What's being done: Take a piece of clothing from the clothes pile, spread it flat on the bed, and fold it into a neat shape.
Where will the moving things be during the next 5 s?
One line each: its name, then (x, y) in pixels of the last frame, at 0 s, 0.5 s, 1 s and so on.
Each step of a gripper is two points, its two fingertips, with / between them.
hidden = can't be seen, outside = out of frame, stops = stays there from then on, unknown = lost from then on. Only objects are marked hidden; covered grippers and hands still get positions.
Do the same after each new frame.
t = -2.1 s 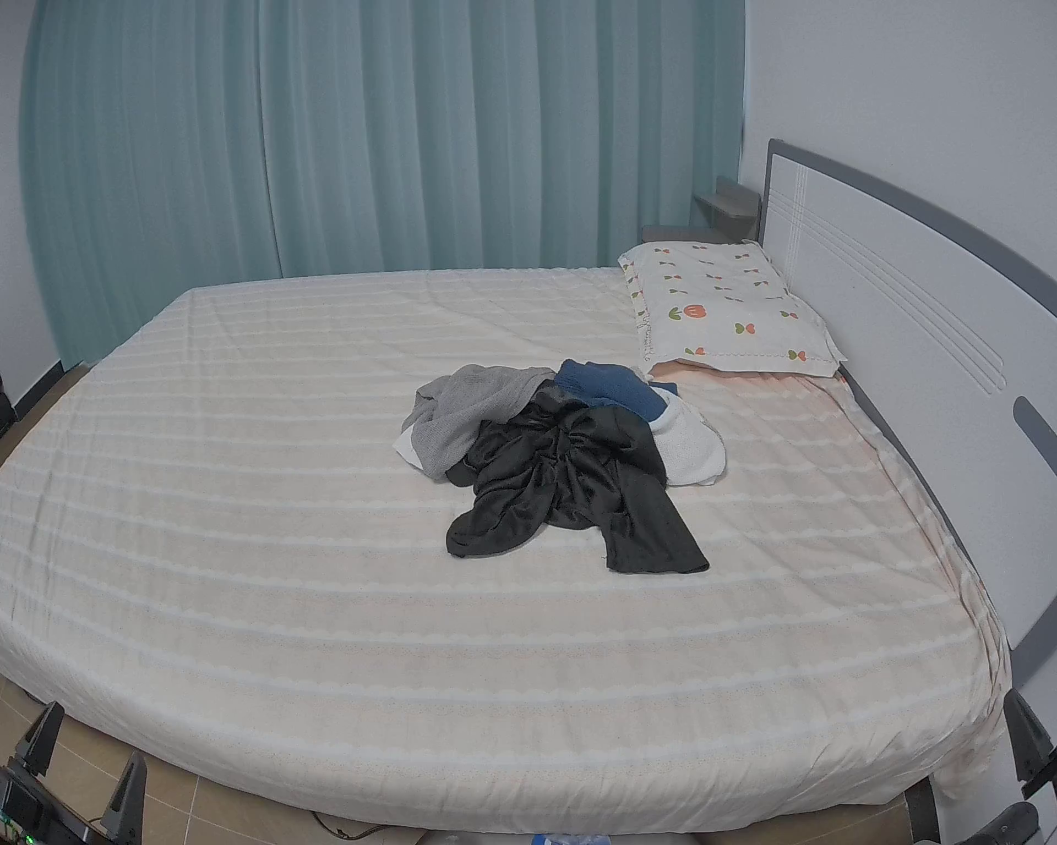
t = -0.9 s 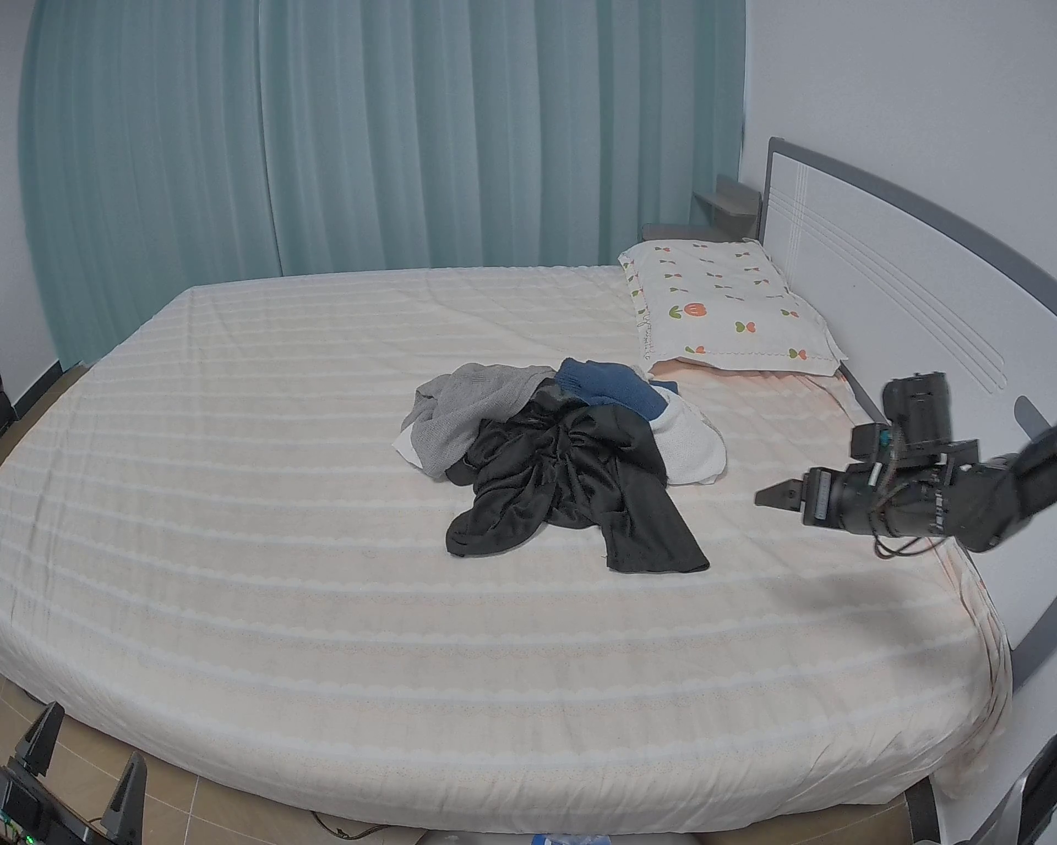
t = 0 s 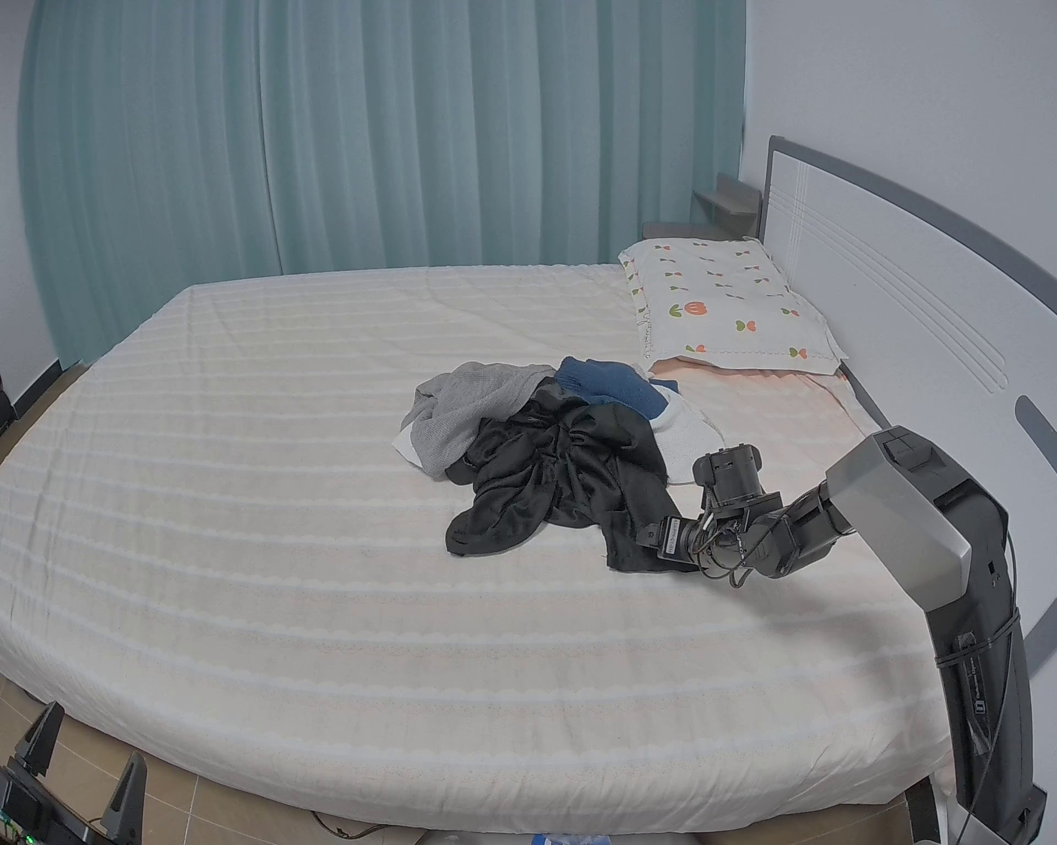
black T-shirt: (571, 482) (571, 482) (573, 483) (576, 485) (579, 489) (582, 493) (589, 500) (594, 506) (596, 508) (602, 517) (608, 523)
robot's left gripper: (61, 706)/(138, 755) (62, 707)/(138, 755) (62, 707)/(138, 755) (62, 707)/(139, 756) (59, 704)/(139, 756) outside/(53, 691) (78, 624)/(153, 674) (200, 586)/(280, 622) (351, 580)/(437, 601) (432, 585)/(513, 604) (449, 578)/(529, 587)
robot's right gripper: (643, 531)/(704, 544) (661, 547)/(678, 550) (669, 543)/(673, 544) (682, 496)/(687, 498) (700, 491)/(704, 493) (701, 494)/(705, 496) (711, 490)/(715, 492) (723, 485)/(726, 487) (727, 481)/(730, 483) (717, 475)/(720, 477) (734, 456)/(736, 458)

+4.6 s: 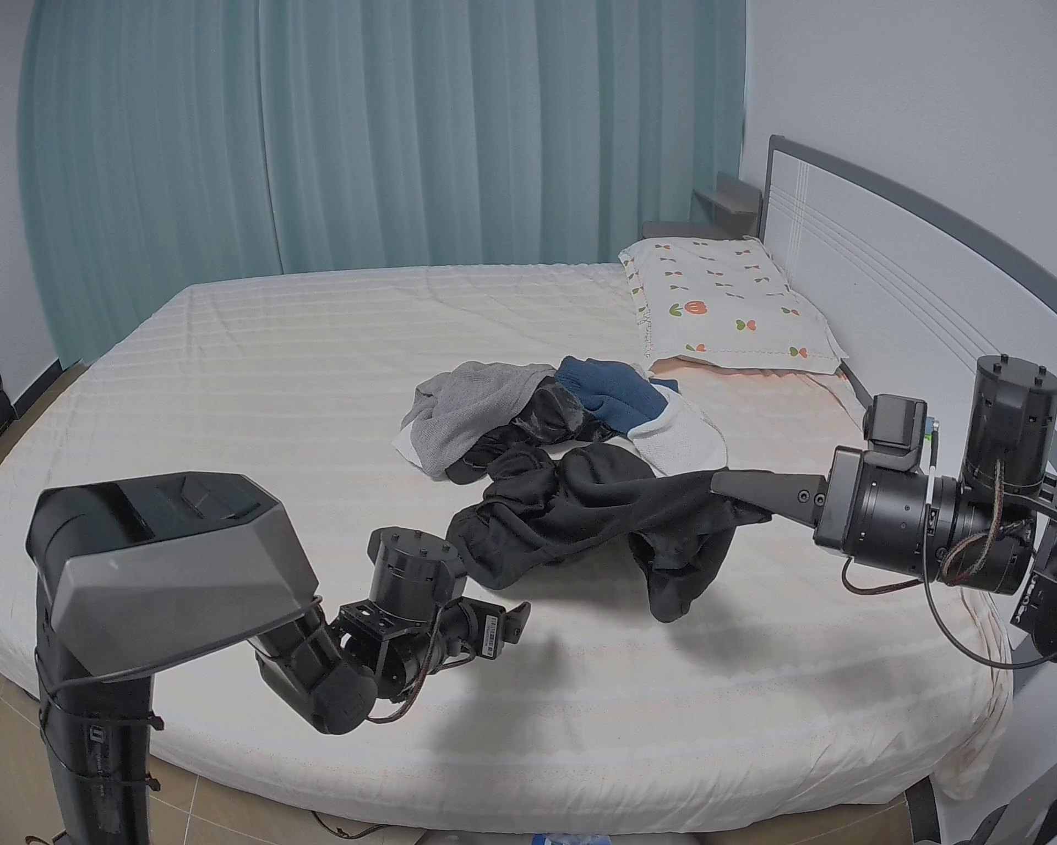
black T-shirt: (603, 518) (609, 524) (608, 533) (602, 538) (597, 520) (589, 501) (580, 507) (571, 513) (569, 513) (571, 516) (582, 520)
robot's left gripper: (440, 586)/(521, 606) (446, 575)/(524, 583) (450, 572)/(510, 569) (449, 572)/(454, 571) (423, 522)/(428, 520) (384, 471)/(388, 468) (400, 508)/(405, 505) (400, 513)/(404, 510) (381, 497)/(385, 494) (372, 488)/(376, 485) (368, 486)/(372, 483)
robot's right gripper: (720, 469)/(723, 471) (738, 452)/(741, 454) (746, 447)/(749, 449) (730, 464)/(733, 466) (749, 341)/(752, 345) (751, 347)/(754, 351) (732, 386)/(736, 389) (723, 396)/(726, 400) (719, 396)/(723, 399) (728, 391)/(732, 394) (725, 373)/(729, 376)

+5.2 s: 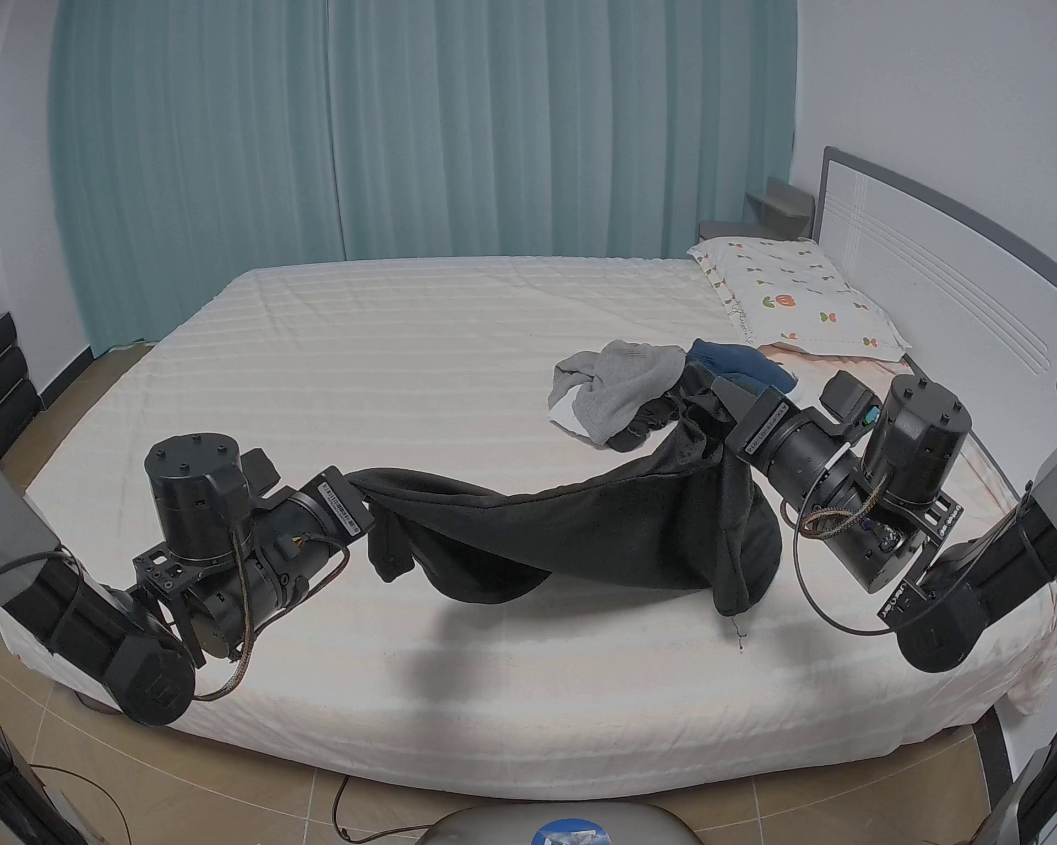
black T-shirt: (588, 522) (587, 523) (586, 525) (591, 528) (590, 513) (600, 484) (611, 454) (618, 443) (609, 507) (600, 570) (598, 601)
robot's left gripper: (363, 482)/(367, 480) (354, 474)/(358, 471) (345, 465)/(349, 462) (350, 471)/(354, 468) (351, 459)/(355, 456) (326, 400)/(330, 396) (319, 263)/(323, 258) (376, 321)/(380, 317) (415, 365)/(418, 361) (429, 407)/(432, 404) (428, 478)/(457, 457)
robot's right gripper: (724, 376)/(728, 379) (722, 362)/(726, 365) (720, 349)/(723, 352) (720, 363)/(724, 366) (743, 335)/(747, 338) (829, 188)/(833, 193) (900, 15)/(903, 21) (817, 121)/(820, 126) (767, 202)/(771, 206) (734, 303)/(738, 306) (695, 407)/(733, 430)

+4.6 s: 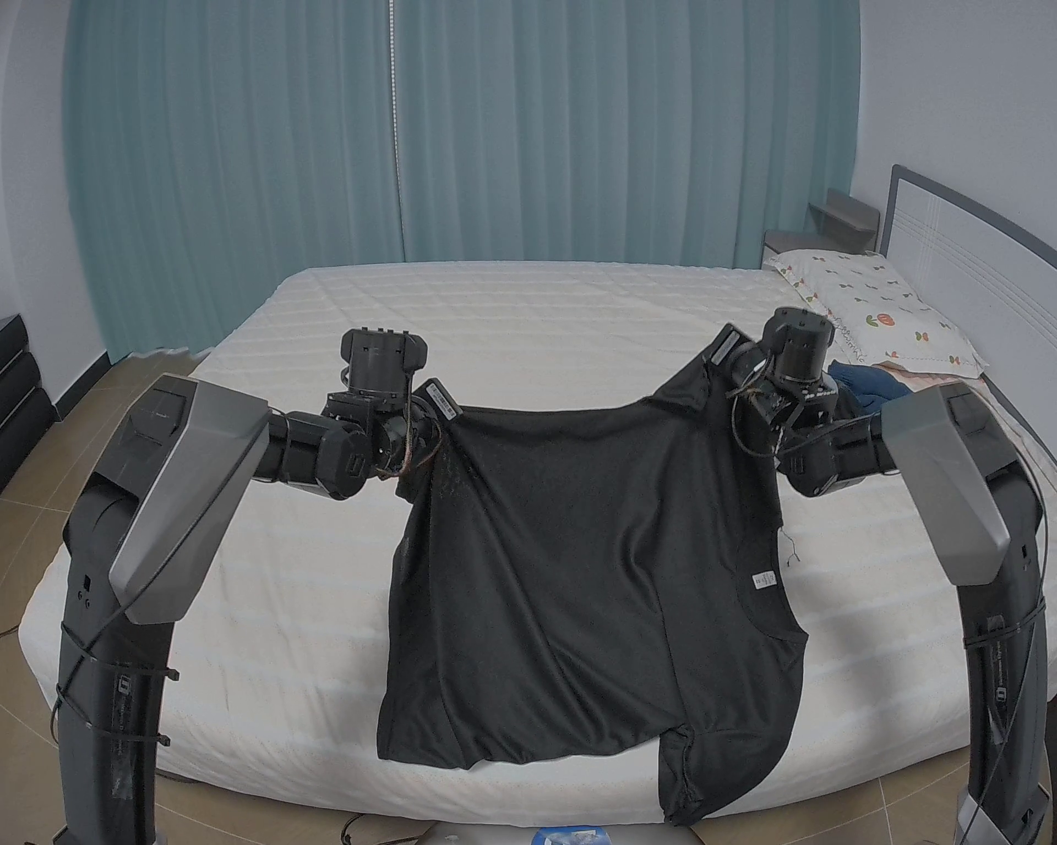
black T-shirt: (598, 583) (599, 606) (599, 629) (600, 634) (598, 618) (595, 591) (585, 586) (573, 587) (561, 587) stops
robot's left gripper: (432, 420)/(435, 417) (419, 495)/(467, 462) (390, 550)/(447, 512) (361, 562)/(420, 520) (371, 620)/(428, 574) (385, 655)/(441, 609) (387, 658)/(442, 608) (354, 680)/(421, 651) (336, 667)/(402, 636) (333, 683)/(395, 647) (343, 691)/(405, 656)
robot's right gripper: (729, 333)/(733, 335) (686, 426)/(737, 454) (713, 475)/(764, 501) (748, 501)/(796, 536) (760, 534)/(798, 576) (757, 574)/(795, 611) (752, 585)/(790, 621) (744, 595)/(784, 630) (730, 594)/(772, 627) (719, 612)/(764, 643) (717, 633)/(762, 664)

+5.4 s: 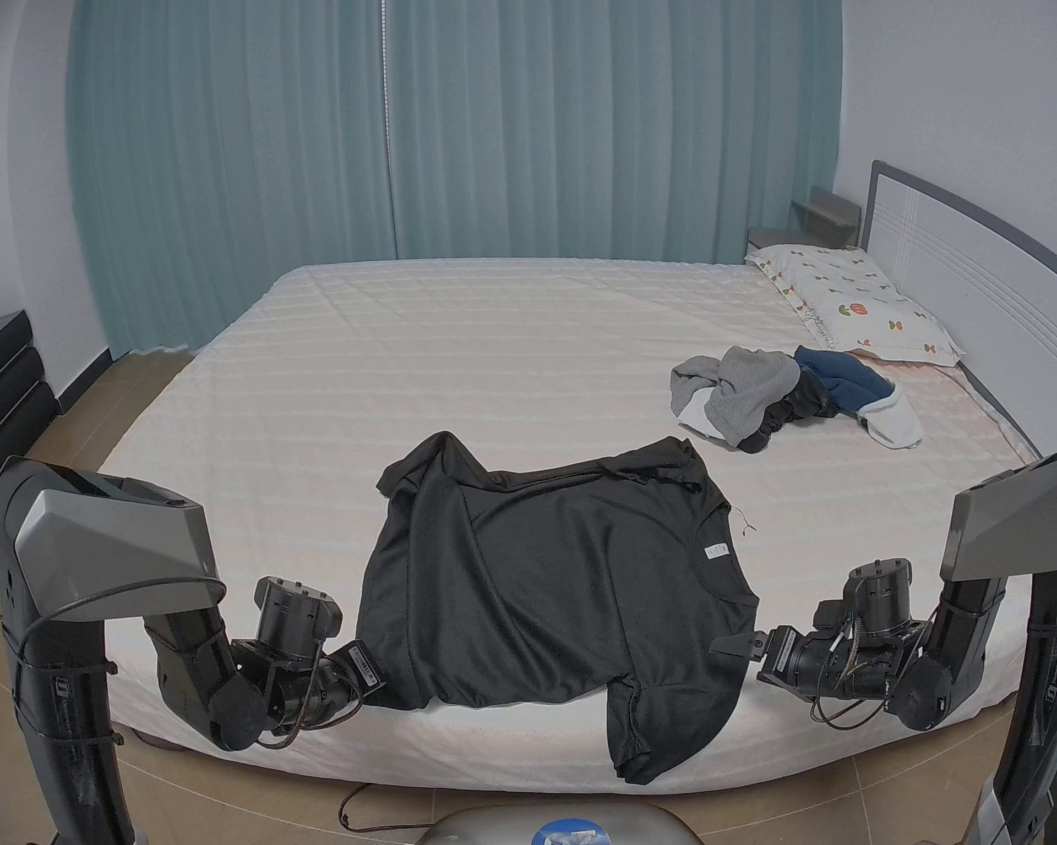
black T-shirt: (558, 588) (552, 587) (546, 586) (541, 586) (537, 584) (530, 575) (527, 571) (528, 571) (528, 571) (537, 578) (546, 597)
robot's left gripper: (356, 683)/(381, 668) (339, 671)/(343, 669) (282, 649)/(285, 648) (248, 626)/(251, 624) (234, 612)/(237, 610) (241, 614)/(244, 612) (243, 617)/(246, 615) (244, 620)/(247, 618) (245, 622)/(248, 620) (245, 634)/(248, 633) (252, 681)/(256, 681)
robot's right gripper: (716, 638)/(760, 667) (709, 641)/(755, 669) (706, 633)/(755, 660) (704, 604)/(755, 632) (717, 588)/(726, 593) (707, 532)/(710, 533) (690, 526)/(742, 549) (706, 596)/(758, 614) (663, 645)/(719, 652) (714, 660)/(717, 661) (776, 695)/(779, 695)

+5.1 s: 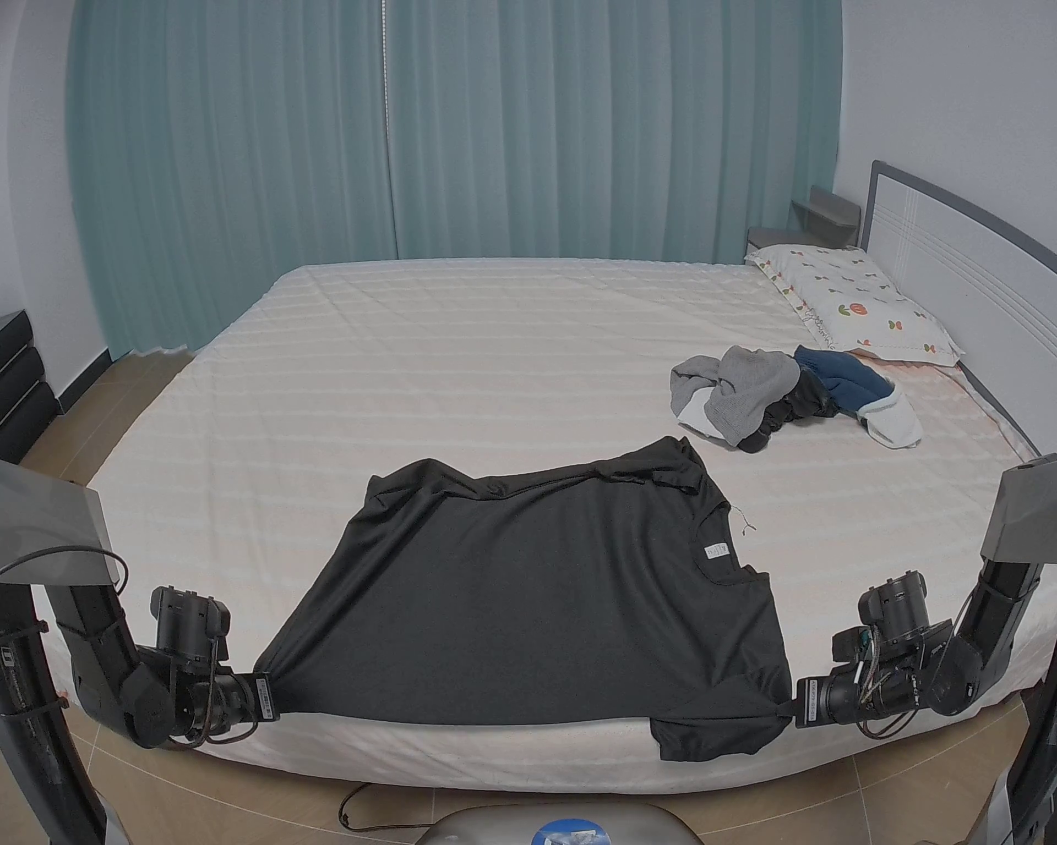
black T-shirt: (548, 602) (543, 611) (543, 611) (552, 629) (560, 647) (568, 665) (568, 665) (568, 665) (567, 663) (560, 650) (557, 647)
robot's left gripper: (253, 692)/(257, 692) (263, 709)/(282, 709) (250, 680)/(320, 671) (256, 658)/(319, 636) (268, 647)/(326, 613) (289, 593)/(338, 546) (339, 516)/(387, 469) (367, 551)/(414, 510) (390, 534)/(393, 531) (357, 489)/(360, 487) (344, 513)/(356, 503)
robot's right gripper: (783, 701)/(786, 701) (777, 701)/(805, 700) (757, 660)/(802, 684) (768, 606)/(802, 645) (764, 609)/(799, 649) (759, 610)/(792, 652) (752, 606)/(780, 650) (745, 622)/(775, 664) stops

